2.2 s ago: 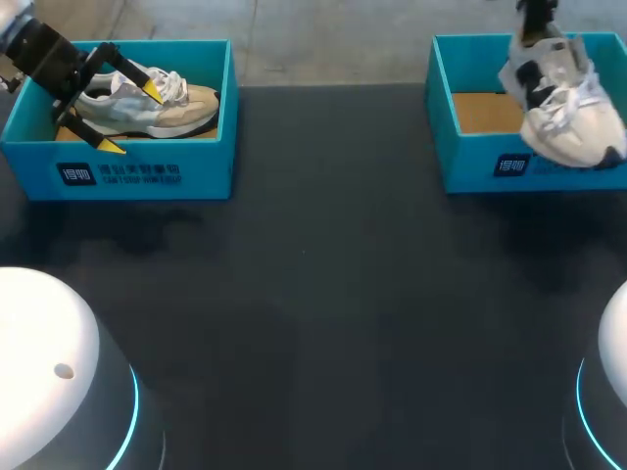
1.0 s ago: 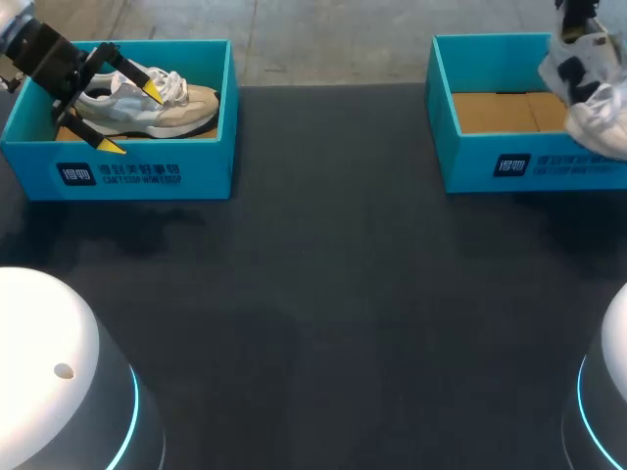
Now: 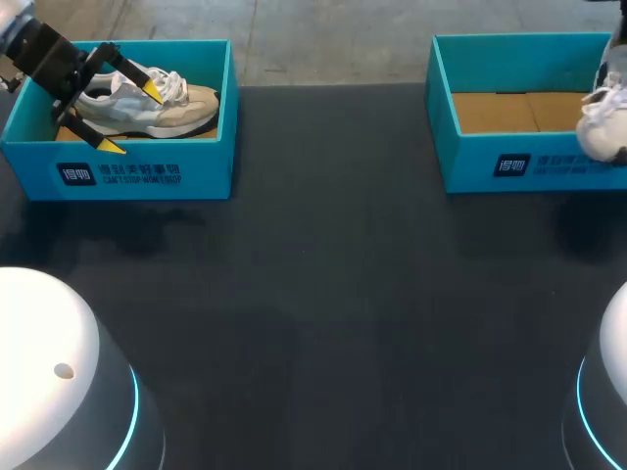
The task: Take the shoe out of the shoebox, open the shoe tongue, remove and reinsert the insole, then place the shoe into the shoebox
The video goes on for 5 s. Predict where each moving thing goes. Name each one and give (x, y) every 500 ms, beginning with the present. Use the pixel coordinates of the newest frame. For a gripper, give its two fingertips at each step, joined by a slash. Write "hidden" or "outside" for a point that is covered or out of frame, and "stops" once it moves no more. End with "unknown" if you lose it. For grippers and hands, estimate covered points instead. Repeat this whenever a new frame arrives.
white sneaker with black accents: (623, 98) (591, 90) (581, 83) (571, 77) (566, 76) (562, 83) (558, 90) (554, 100) (549, 106) stops
robot's right gripper: outside outside outside outside outside outside outside outside outside (625, 102)/outside outside

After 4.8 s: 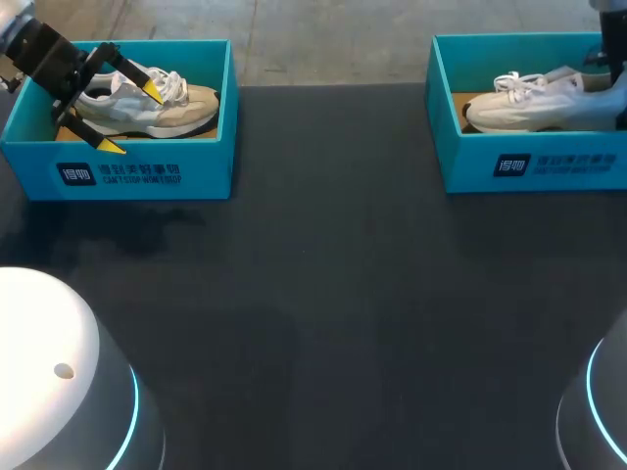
white sneaker with black accents: (549, 105) (551, 110) (554, 116) (553, 127) (551, 131) (550, 134) stops
robot's right gripper: outside outside outside outside outside outside (619, 134)/outside (613, 120)/outside (599, 95)/outside (589, 69)/outside (595, 70)/outside

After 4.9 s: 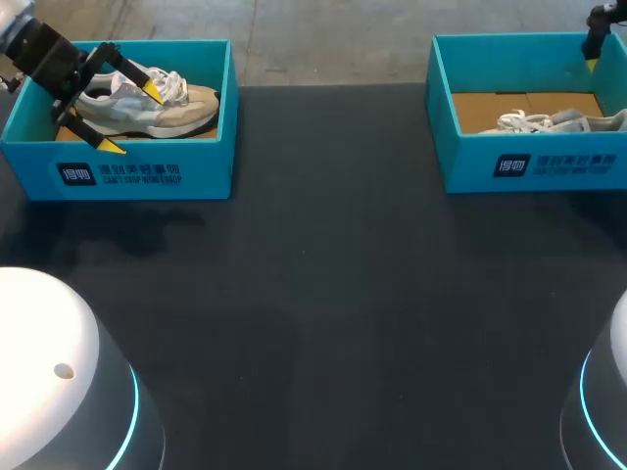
robot's left gripper: (160, 106)/(127, 150) (160, 106)/(127, 150) (160, 106)/(127, 150) (160, 106)/(126, 150) (141, 98)/(108, 140) (104, 80)/(73, 120) (90, 67)/(58, 103) (83, 58)/(43, 85) (85, 58)/(40, 66) stops
robot's right gripper: (593, 68)/outside (599, 78)/outside (602, 79)/outside (598, 81)/outside (597, 97)/outside (575, 118)/(599, 83) (569, 130)/(588, 93) stops

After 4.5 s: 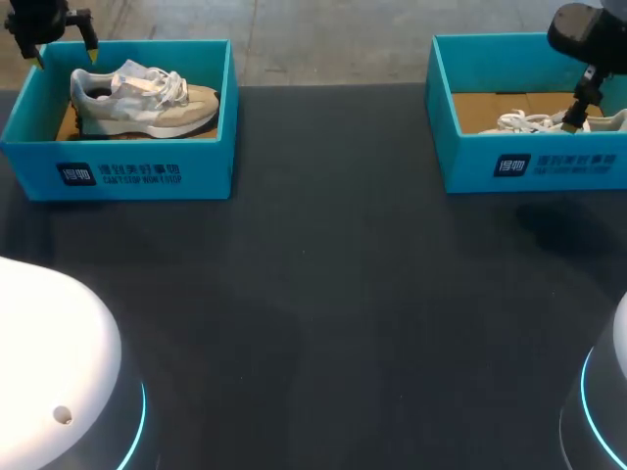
beige and white sneaker: (143, 104) (143, 104) (143, 104) (143, 104) (143, 104) (143, 104) (142, 104) (135, 92) (121, 64) (107, 35) (97, 17)
robot's left gripper: (89, 59)/(43, 65) (86, 62)/(40, 67) (78, 67)/(34, 68) (82, 73)/(58, 72) (90, 84)/(61, 82) (92, 95)/(65, 93) (86, 104)/(73, 103) (80, 102)/(73, 102) (69, 82)/(62, 81) (48, 48)/(41, 48) (27, 22)/(19, 22)

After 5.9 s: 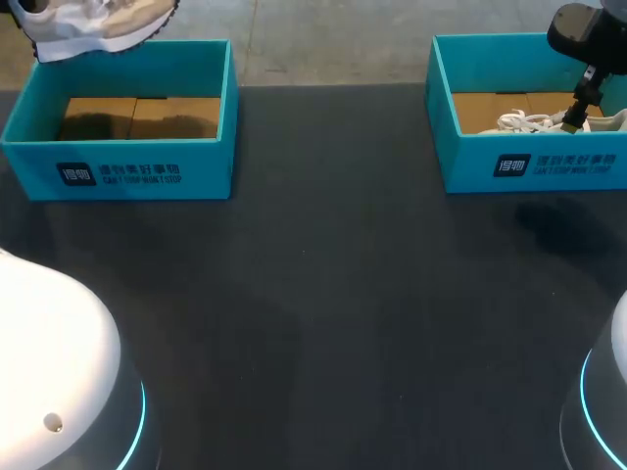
beige and white sneaker: (93, 15) (107, 20) (140, 26) (164, 38) (196, 56) (243, 77) (287, 103) (291, 110) (301, 123) (318, 155) (335, 182)
robot's left gripper: (27, 24)/(19, 24) (38, 28)/(30, 28) (62, 31)/(53, 30) (79, 42)/(70, 41) (106, 60)/(97, 59) (152, 79)/(143, 78) (195, 98)/(186, 96) (197, 103)/(188, 101) (204, 113)/(195, 111) (218, 147)/(209, 145) (235, 178)/(226, 176)

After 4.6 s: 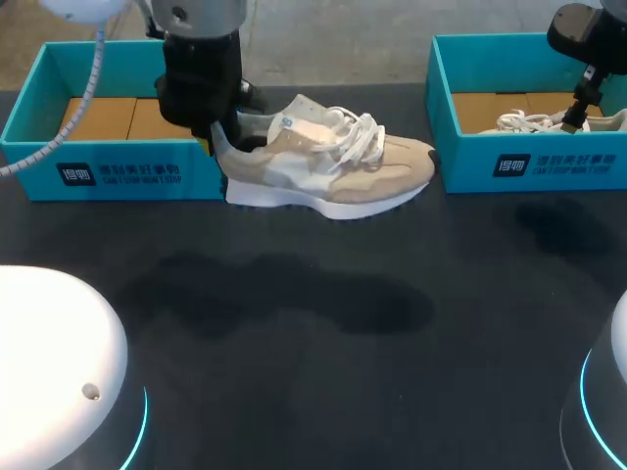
beige and white sneaker: (321, 163) (338, 187) (339, 225) (334, 253) (340, 275) (343, 287) stops
robot's left gripper: (223, 153)/(213, 151) (237, 183)/(227, 182) (246, 223)/(237, 222) (244, 259)/(236, 259) (256, 269)/(248, 268) (284, 266)/(245, 261) (283, 244)/(232, 246) (257, 233)/(208, 247) (230, 235)/(189, 263) (205, 227)/(183, 268) (204, 226)/(183, 267)

